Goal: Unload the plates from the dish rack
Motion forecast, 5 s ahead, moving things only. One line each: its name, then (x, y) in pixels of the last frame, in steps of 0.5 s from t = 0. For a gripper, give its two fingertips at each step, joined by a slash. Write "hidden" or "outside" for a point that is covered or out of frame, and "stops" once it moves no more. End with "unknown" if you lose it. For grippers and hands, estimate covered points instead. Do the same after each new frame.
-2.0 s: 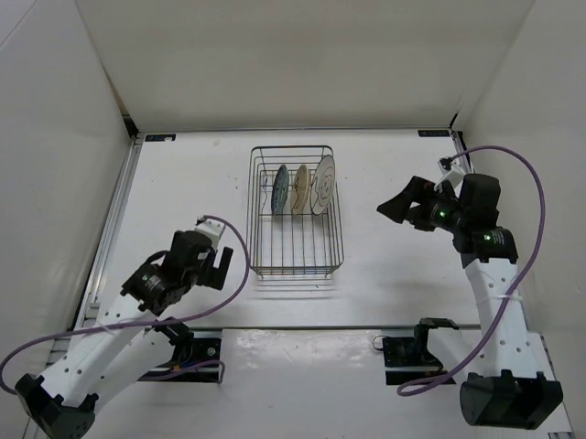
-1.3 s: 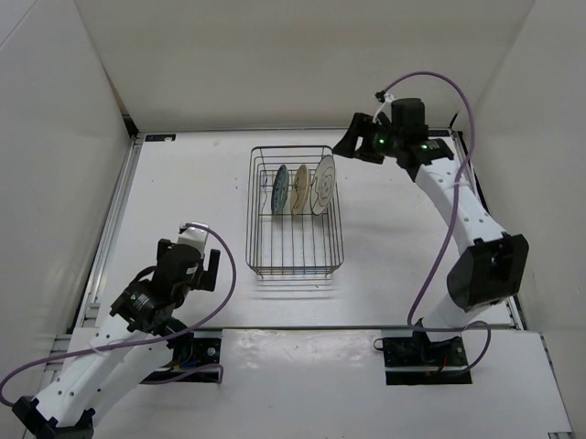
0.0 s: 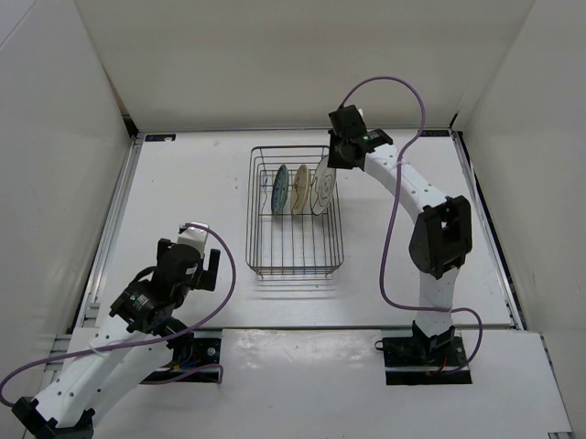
white plate with dark rim: (322, 185) (322, 185) (322, 185) (322, 185) (322, 185) (322, 183) (326, 169) (350, 177) (339, 278) (323, 319) (311, 309)
robot's right gripper: (332, 164)/(336, 165) (337, 150)/(341, 150) (353, 130)/(354, 130) (331, 156)/(346, 156) (330, 167)/(336, 166) (331, 166)/(331, 166) (333, 145)/(333, 145) (372, 146)/(372, 146) (362, 258)/(362, 258) (340, 309)/(340, 309) (332, 284)/(332, 284)

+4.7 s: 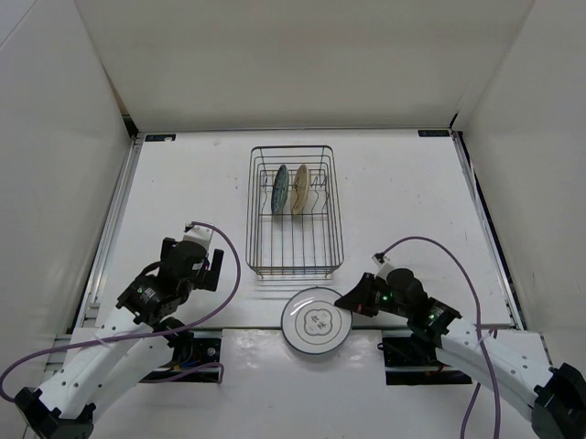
white plate with dark rim: (316, 320) (308, 303) (300, 285) (299, 295) (301, 308) (291, 303) (285, 295) (286, 288) (289, 289) (291, 294) (291, 294)
beige plate: (300, 189) (301, 188) (301, 188) (301, 187) (301, 187) (298, 185) (296, 184) (294, 182) stops
blue patterned plate: (279, 189) (280, 189) (281, 188) (281, 188) (280, 188) (277, 185) (276, 184) (273, 182) stops
wire dish rack: (295, 211) (297, 210) (298, 209) (299, 209) (297, 209) (291, 207) (289, 206) (285, 204) stops
robot's right gripper: (335, 302)/(335, 302) (331, 280)/(331, 280) (323, 273)/(323, 273) (318, 282)/(318, 282) (321, 291)/(321, 291) (310, 288)/(310, 288) (303, 285)/(303, 285) (306, 274)/(306, 274) (311, 277)/(313, 279) (311, 278)/(321, 284) (339, 270)/(362, 273)

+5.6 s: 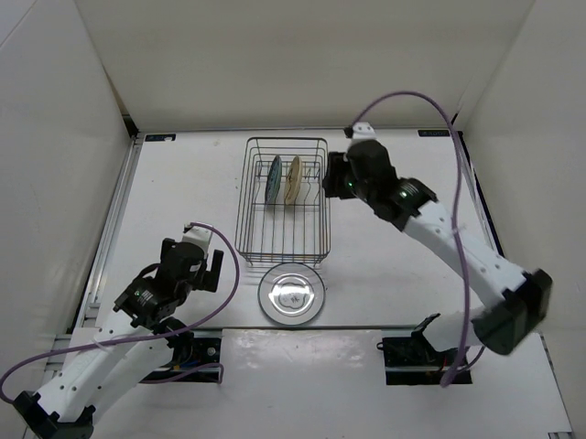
beige plate: (293, 180) (293, 180) (293, 180) (295, 180) (299, 178) (344, 173) (380, 191) (380, 236) (375, 242) stops
robot's right gripper: (324, 183)/(340, 181) (295, 168)/(309, 165) (294, 176)/(303, 175) (297, 172)/(301, 172) (303, 163)/(305, 163) (323, 132)/(323, 132) (409, 196)/(409, 196) (398, 234)/(399, 235) (390, 257)/(399, 263) (388, 213)/(401, 220) (314, 172)/(331, 173)

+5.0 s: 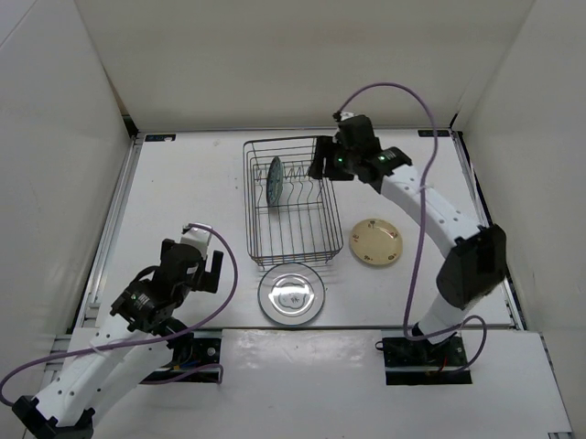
blue patterned plate: (275, 181) (275, 181) (275, 181) (280, 178) (285, 166) (290, 141) (360, 179) (381, 229) (378, 246) (376, 243) (375, 241)
robot's right gripper: (309, 173)/(327, 173) (273, 172)/(294, 171) (279, 169)/(288, 169) (287, 163)/(289, 163) (293, 157)/(295, 157) (307, 123)/(307, 123) (394, 172)/(394, 172) (402, 235)/(402, 235) (394, 239)/(400, 242) (398, 231)/(421, 246) (388, 241)/(412, 250)

